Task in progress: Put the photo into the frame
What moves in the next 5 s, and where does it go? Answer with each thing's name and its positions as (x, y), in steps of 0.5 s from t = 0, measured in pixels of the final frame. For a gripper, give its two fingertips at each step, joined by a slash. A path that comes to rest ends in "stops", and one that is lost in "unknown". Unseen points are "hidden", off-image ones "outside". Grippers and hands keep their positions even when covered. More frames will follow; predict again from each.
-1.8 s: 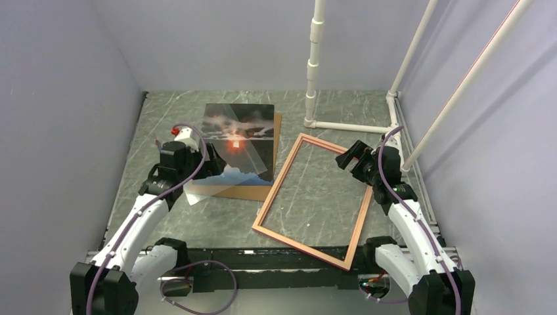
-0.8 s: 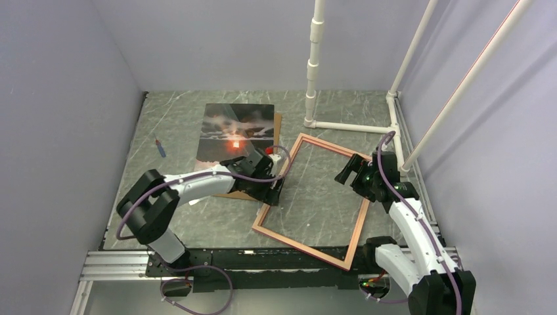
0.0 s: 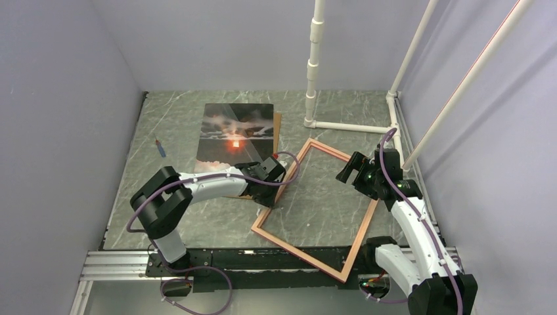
wooden picture frame: (322, 203) (308, 187) (300, 174) (313, 177) (327, 180) (332, 181) stops
robot's left gripper: (270, 205)/(271, 206) (255, 194)/(256, 194) (251, 195)/(253, 195) (267, 199)/(268, 199) (282, 204)/(284, 204) (285, 205)/(303, 204) (281, 189)/(303, 190) (234, 171)/(251, 164) (188, 183)/(210, 171) (168, 200)/(191, 185) (174, 199)/(191, 181)
robot's right gripper: (338, 177)/(359, 188) (338, 176)/(359, 188) (337, 176)/(357, 188) (336, 176)/(356, 188) (336, 176)/(356, 189) (336, 178)/(356, 190) (335, 178)/(355, 190) (327, 175)/(346, 186) (291, 160)/(311, 167) (257, 152)/(278, 155) (238, 161)/(257, 163)

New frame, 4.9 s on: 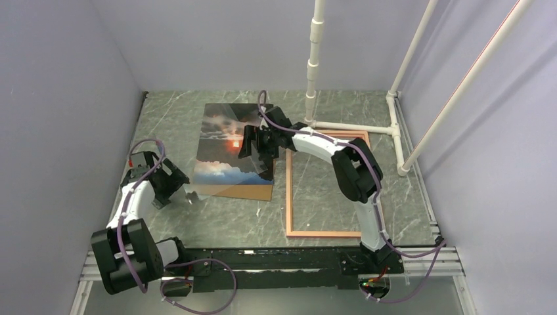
robot's left gripper: (171, 200)/(188, 182) (188, 193)/(200, 177) (191, 193)/(202, 178) (192, 186)/(202, 173) (195, 188)/(203, 175) (195, 187)/(203, 174) (196, 186)/(204, 173) (196, 184)/(203, 172) (194, 181)/(202, 169) (192, 176)/(200, 163) (195, 172)/(202, 162)
robot's right gripper: (239, 157)/(258, 160) (232, 161)/(250, 165) (232, 160)/(250, 164) (232, 162)/(249, 167) (234, 163)/(252, 168) (246, 153)/(266, 157) (245, 157)/(263, 161) stops

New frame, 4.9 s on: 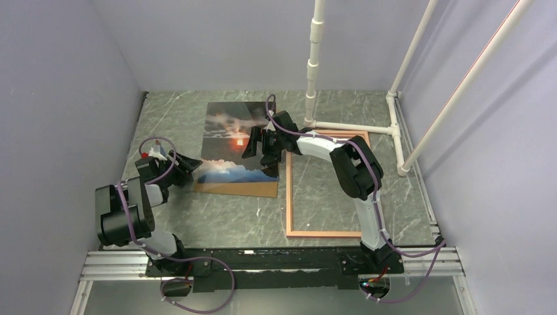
clear plastic sheet: (216, 151) (216, 151) (215, 151) (211, 141) (214, 137) (243, 147) (252, 149) (257, 148) (285, 154) (290, 178) (284, 192)
robot's left gripper: (194, 172)/(201, 161) (199, 166)/(203, 161) (201, 168)/(201, 168) (189, 145)/(189, 145) (198, 138)/(198, 138) (225, 151)/(225, 151) (234, 155)/(234, 155) (242, 134)/(242, 134) (273, 146)/(273, 146) (272, 182)/(272, 182) (253, 195)/(253, 195)
robot's right gripper: (243, 158)/(260, 163) (243, 158)/(260, 163) (245, 162)/(263, 166) (251, 141)/(270, 144) (283, 140)/(304, 144) (298, 143)/(316, 148) (305, 156)/(321, 163) (310, 162)/(325, 171) (328, 149)/(346, 157) (326, 160)/(345, 169) (322, 175)/(341, 184)

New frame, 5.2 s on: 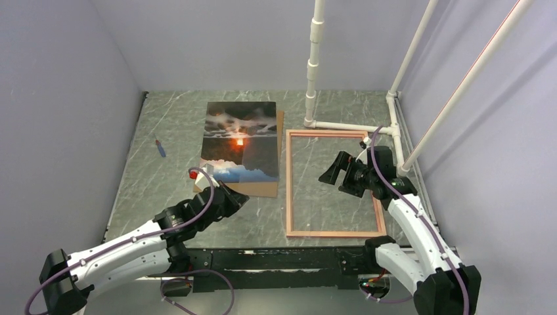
clear plastic sheet: (280, 197) (280, 198) (280, 198) (279, 198) (279, 198) (283, 195) (299, 182) (322, 163) (335, 156) (338, 158) (336, 161)
robot's left gripper: (247, 196)/(247, 196) (229, 210)/(248, 198) (226, 209)/(245, 203) (237, 217)/(246, 213) (246, 215)/(253, 213) (245, 215)/(255, 212) (239, 202)/(257, 198) (245, 196)/(264, 195) (270, 191)/(289, 192) (277, 195)/(291, 196) (286, 196)/(288, 196)
robot's right gripper: (321, 178)/(339, 187) (316, 187)/(333, 195) (311, 189)/(325, 198) (305, 186)/(311, 195) (302, 188)/(303, 193) (303, 187)/(303, 187) (313, 179)/(313, 179) (338, 149)/(339, 149) (361, 152)/(361, 152) (365, 156)/(365, 156) (364, 157)/(364, 157)

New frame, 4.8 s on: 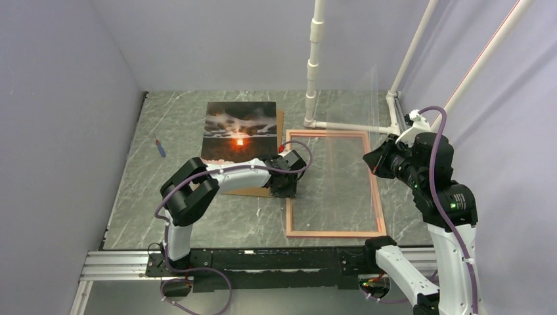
wooden picture frame: (332, 181) (330, 184) (316, 183) (311, 184) stops
sunset photo: (240, 141) (240, 141) (228, 143) (222, 143) stops
brown backing board: (243, 151) (243, 151) (231, 152) (225, 153) stops
clear plastic sheet: (338, 159) (334, 164) (328, 164) (324, 165) (320, 164) (317, 163) (310, 161) (303, 163) (302, 168) stops
robot's left gripper: (281, 196)/(292, 197) (285, 195)/(285, 195) (272, 198)/(273, 198) (266, 201)/(267, 200) (258, 201)/(269, 200) (256, 195)/(272, 193) (252, 202)/(262, 200) (255, 205)/(261, 204) (258, 208)/(267, 208) (253, 205)/(262, 204) (261, 207)/(268, 207)
robot's right gripper: (365, 156)/(365, 156) (361, 160)/(361, 160) (358, 162)/(358, 162) (354, 162)/(354, 162) (350, 160)/(351, 160) (349, 160)/(350, 160) (343, 154)/(343, 154) (331, 156)/(331, 156) (321, 162)/(321, 162) stops

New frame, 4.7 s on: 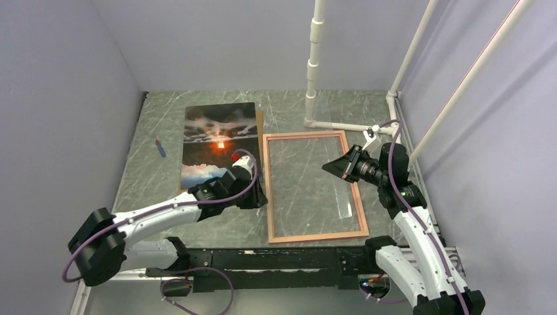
robot's left gripper: (260, 201)/(267, 201) (262, 209)/(270, 209) (267, 210)/(270, 210) (265, 210)/(268, 210) (264, 214)/(269, 213) (256, 218)/(269, 215) (257, 217)/(265, 216) (260, 216)/(264, 215) stops
robot's right gripper: (324, 166)/(324, 166) (328, 159)/(328, 159) (332, 158)/(333, 159) (332, 159)/(332, 159) (330, 161)/(330, 161) (328, 161)/(329, 161) (326, 157)/(327, 157) (323, 163)/(324, 163) (322, 164)/(322, 164) (323, 166)/(323, 167) (323, 169)/(323, 169)

